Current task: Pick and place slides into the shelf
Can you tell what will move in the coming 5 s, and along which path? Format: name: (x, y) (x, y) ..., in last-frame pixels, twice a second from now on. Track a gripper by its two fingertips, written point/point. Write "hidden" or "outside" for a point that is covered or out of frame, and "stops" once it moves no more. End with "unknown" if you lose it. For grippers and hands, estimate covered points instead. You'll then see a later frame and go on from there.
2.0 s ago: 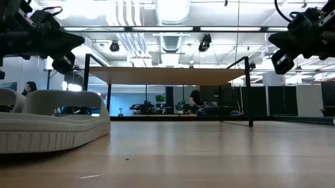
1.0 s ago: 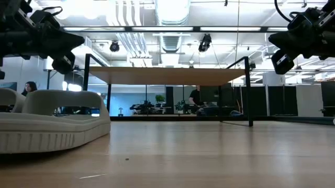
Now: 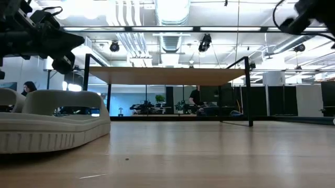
pink slide sandal: hidden hidden hidden hidden hidden hidden hidden hidden hidden (314, 30) (234, 11)
pink slide sandal: (334, 121) (334, 121) (334, 121) (334, 121) (334, 121) (334, 121) (333, 123) (334, 122) (333, 123) (321, 109) (323, 100)
robot's right gripper: outside outside outside outside outside outside outside outside outside (331, 7)/(331, 7) outside

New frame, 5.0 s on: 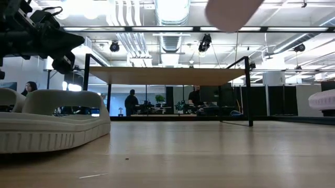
pink slide sandal: (234, 11) (191, 30) (176, 43) (162, 49) (158, 59) (159, 59) (160, 60) (162, 60) (164, 60) stops
robot's right gripper: outside (186, 34)/(186, 34) (175, 43)/(175, 42) (167, 54)/(167, 54) (164, 62)/(164, 62) (160, 64)/(162, 61) (161, 55)/(163, 51) (180, 58)/(181, 55) outside/(243, 5) outside outside

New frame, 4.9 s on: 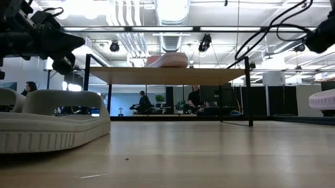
pink slide sandal: (323, 100) (323, 100) (323, 100) (323, 100) (323, 100) (323, 100) (323, 100) (323, 100) (323, 100) (323, 101) (319, 95)
robot's right gripper: outside outside outside outside (289, 27)/(289, 27) outside outside outside outside outside outside

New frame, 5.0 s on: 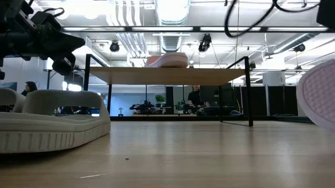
pink slide sandal: (319, 95) (316, 111) (312, 128) (311, 135) (311, 135) (311, 135) (302, 132) (284, 113) (254, 38) (228, 15) (209, 53)
robot's right gripper: outside outside outside outside outside outside outside (275, 98)/(299, 117) (225, 31)/(226, 32) (213, 6)/(213, 6) (192, 44)/(192, 45)

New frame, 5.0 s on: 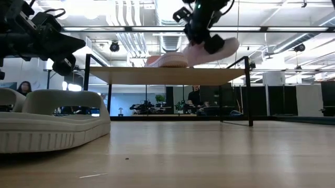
pink slide sandal: (209, 53) (204, 56) (199, 60) (205, 62) (207, 66) (207, 66) (206, 66) (204, 65) (205, 64) (207, 62) (208, 61)
robot's right gripper: (192, 44)/(192, 45) (184, 52)/(189, 56) (168, 51)/(177, 56) (181, 61)/(192, 65) (187, 40)/(197, 45) (207, 51)/(208, 51) (210, 69)/(210, 69) (206, 71)/(206, 71) (202, 62)/(202, 62) (212, 59)/(212, 59) (201, 38)/(201, 38)

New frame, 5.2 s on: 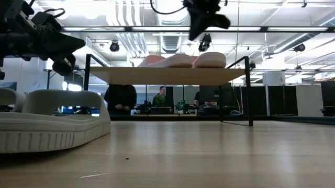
pink slide sandal: (165, 61) (165, 61) (165, 61) (164, 61) (164, 60) (163, 60) (163, 60) (161, 60) (154, 59) (148, 59) (146, 59)
pink slide sandal: (208, 61) (208, 61) (208, 61) (204, 61) (200, 61) (199, 61) (199, 61) (194, 61) (185, 60) (180, 59) (178, 59)
wooden shelf with black frame: (167, 87) (167, 87) (167, 87) (164, 87) (161, 87) stops
robot's right gripper: (191, 39)/(191, 39) (170, 49)/(170, 49) (178, 58)/(178, 58) (163, 59)/(163, 59) (153, 51)/(153, 51) (197, 39)/(197, 39) (212, 61)/(212, 61) (208, 73)/(208, 73) (200, 67)/(199, 67) (194, 67)/(194, 67) (214, 68)/(214, 68)

